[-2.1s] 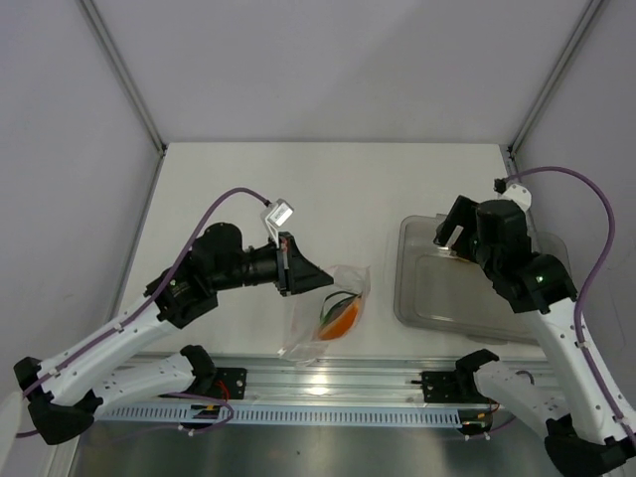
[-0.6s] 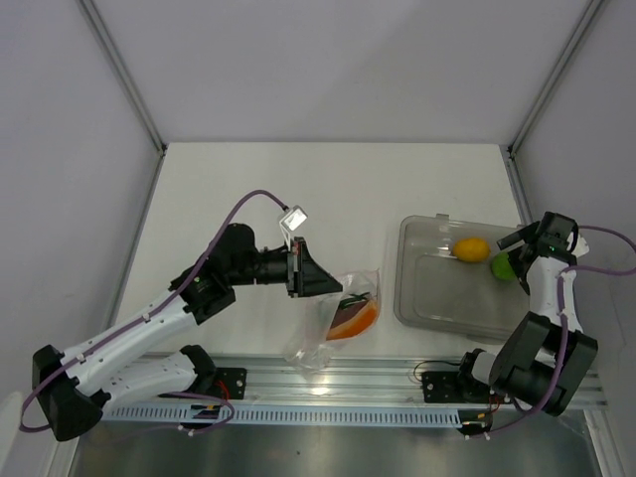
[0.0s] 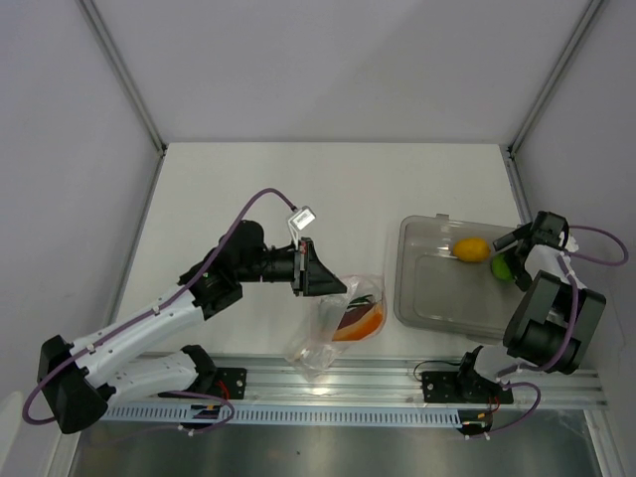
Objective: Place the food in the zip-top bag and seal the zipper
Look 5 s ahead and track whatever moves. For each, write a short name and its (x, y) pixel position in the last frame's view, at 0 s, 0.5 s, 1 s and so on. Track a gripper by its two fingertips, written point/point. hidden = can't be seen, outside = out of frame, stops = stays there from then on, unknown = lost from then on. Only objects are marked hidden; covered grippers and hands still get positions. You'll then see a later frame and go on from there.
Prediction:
green round fruit: (505, 266) (505, 266) (500, 267) (490, 260) (473, 252) (451, 243) (395, 237) (345, 273) (343, 295) (343, 299) (344, 336)
robot's right gripper: (500, 251)/(518, 280) (499, 255)/(513, 278) (495, 256)/(509, 279) (492, 248)/(508, 270) (478, 240)/(496, 261) (440, 226)/(461, 241) (381, 237)/(402, 234) (329, 289)/(347, 268) (329, 313)/(346, 286) (330, 315)/(346, 288) (328, 319)/(349, 286)

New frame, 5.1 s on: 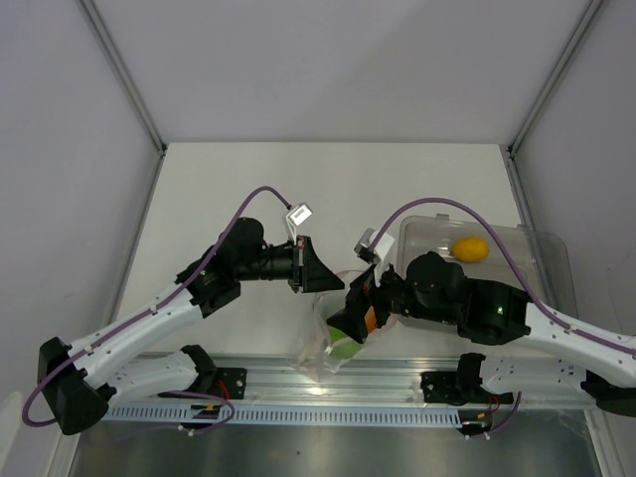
robot's right gripper: (328, 319)/(349, 286) (335, 304)/(362, 275) (394, 246)/(431, 241) (457, 216)/(490, 236) (470, 249)/(482, 279) (467, 246)/(477, 275) (467, 243)/(476, 271) (466, 243)/(475, 270) (468, 238)/(476, 263) stops

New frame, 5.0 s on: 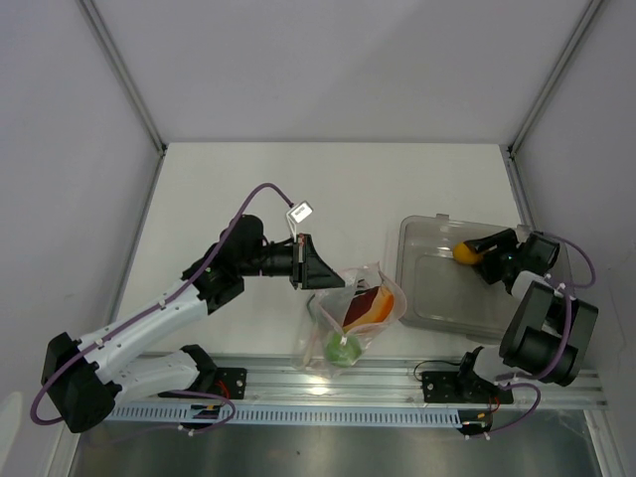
clear zip-top bag: (349, 318) (349, 319) (348, 318) (347, 318) (345, 320) (339, 318) (334, 317) (330, 310) (324, 295) stops
green round fruit: (343, 349) (343, 350) (340, 350) (337, 350) (338, 351) (341, 348) (342, 343) (339, 336) (333, 324) stops
yellow mango: (471, 252) (469, 244) (446, 236) (411, 238) (371, 271) (357, 286) (354, 296) (340, 308) (316, 304) (302, 322) (302, 322)
dark red and orange food slice: (369, 308) (368, 309) (366, 308) (362, 310) (361, 311) (359, 310) (355, 303) (351, 290) (343, 274) stops
grey toy fish: (322, 311) (322, 311) (321, 311) (320, 311) (319, 311) (312, 310) (304, 309) (298, 306) (290, 300) stops
robot's left gripper: (344, 282)/(344, 282) (343, 284)/(343, 284) (340, 283)/(340, 283) (335, 285)/(335, 285) (336, 284)/(336, 284) (337, 284)/(337, 284) (337, 284)/(337, 284) (336, 281)/(336, 281) (326, 252)/(326, 252) stops
robot's right gripper: (468, 243)/(475, 262) (471, 239)/(481, 257) (438, 227)/(452, 238) (404, 238)/(418, 235) (360, 286)/(370, 269) (350, 295)/(364, 278) (351, 293)/(372, 273) (354, 288)/(379, 268) (358, 286)/(376, 269) (354, 287)/(368, 275) (354, 284)/(359, 280)

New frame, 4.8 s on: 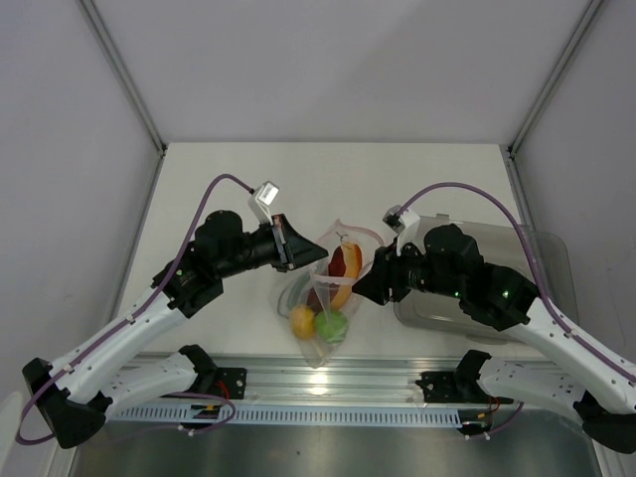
clear zip-top bag: (326, 292) (323, 291) (322, 289) (332, 293) (346, 307) (356, 323) (361, 338) (364, 351) (365, 355) (363, 350) (356, 331)
green round fruit: (331, 325) (329, 325) (334, 327) (337, 338) (345, 355) (358, 369) (362, 380) (363, 387) (367, 387) (374, 376) (380, 352)
yellow mango: (303, 321) (301, 322) (304, 324) (309, 328) (320, 339) (331, 351) (336, 360) (339, 367) (341, 369) (344, 367) (348, 363)
dark red and orange food slice: (343, 275) (338, 273) (321, 275) (328, 279) (345, 290) (353, 306) (360, 319) (366, 327) (364, 330) (356, 330) (335, 324)
grey toy fish: (293, 296) (291, 296) (296, 293) (311, 297) (328, 311) (339, 325) (344, 336) (348, 343) (348, 344) (342, 344) (330, 342)
robot's left gripper: (326, 251)/(326, 251) (326, 252)/(326, 252) (302, 248)/(310, 248) (282, 237)/(297, 253) (322, 261)/(318, 300) (364, 292)/(341, 338) (402, 308)/(379, 345) (411, 306)/(395, 338) (393, 317)/(387, 330) (373, 317)/(373, 317) (353, 302)/(353, 302)
robot's right gripper: (353, 287)/(364, 280) (353, 282)/(353, 281) (352, 272)/(353, 271) (367, 280)/(367, 279) (377, 301)/(378, 299) (384, 318)/(384, 317) (387, 324)/(388, 322) (391, 326)/(391, 325) (396, 328)/(396, 327) (389, 314)/(390, 312) (380, 314)/(392, 292)

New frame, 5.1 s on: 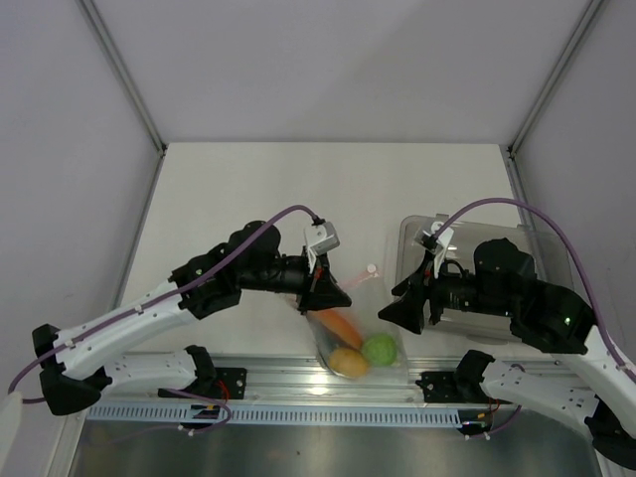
clear zip-top bag: (355, 329) (345, 331) (342, 330) (342, 330) (337, 331) stops
dark red and orange food slice: (333, 324) (325, 327) (321, 327) (316, 328) stops
robot's left gripper: (351, 301)/(351, 301) (345, 306)/(345, 306) (340, 306)/(340, 306) (332, 291)/(342, 321) (331, 284)/(341, 314) (338, 303)/(338, 303) (336, 305)/(336, 305) (336, 306)/(336, 306) (333, 306)/(333, 307) (335, 291)/(337, 297) (350, 278)/(352, 286)
robot's right gripper: (378, 312)/(390, 291) (356, 294)/(367, 274) (355, 298)/(360, 285) (353, 292)/(353, 292) (354, 302)/(354, 302) (355, 300)/(355, 300) (351, 311)/(355, 283) (348, 296)/(349, 285) (347, 291)/(347, 291) stops

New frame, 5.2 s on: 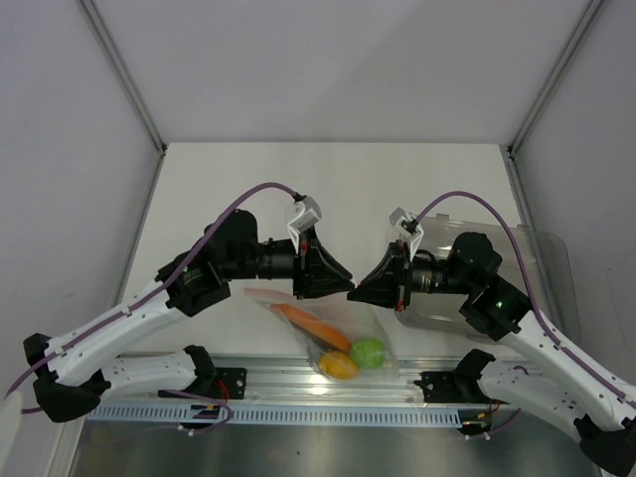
robot's left gripper: (353, 278)/(355, 285) (357, 280)/(358, 286) (358, 283)/(358, 283) (354, 283)/(354, 283) (347, 286)/(347, 286) (340, 291)/(340, 291) (339, 291)/(339, 291) (339, 293)/(339, 293) (339, 291)/(339, 291) (326, 292)/(326, 292) (312, 295)/(312, 295)
robot's right gripper: (347, 294)/(347, 294) (348, 295)/(348, 295) (350, 293)/(350, 293) (352, 289)/(352, 289) (355, 287)/(355, 287) (350, 289)/(350, 289) (339, 298)/(340, 294) (342, 295)/(342, 295) (345, 289)/(345, 289) (350, 281)/(350, 281) (355, 277)/(355, 277)

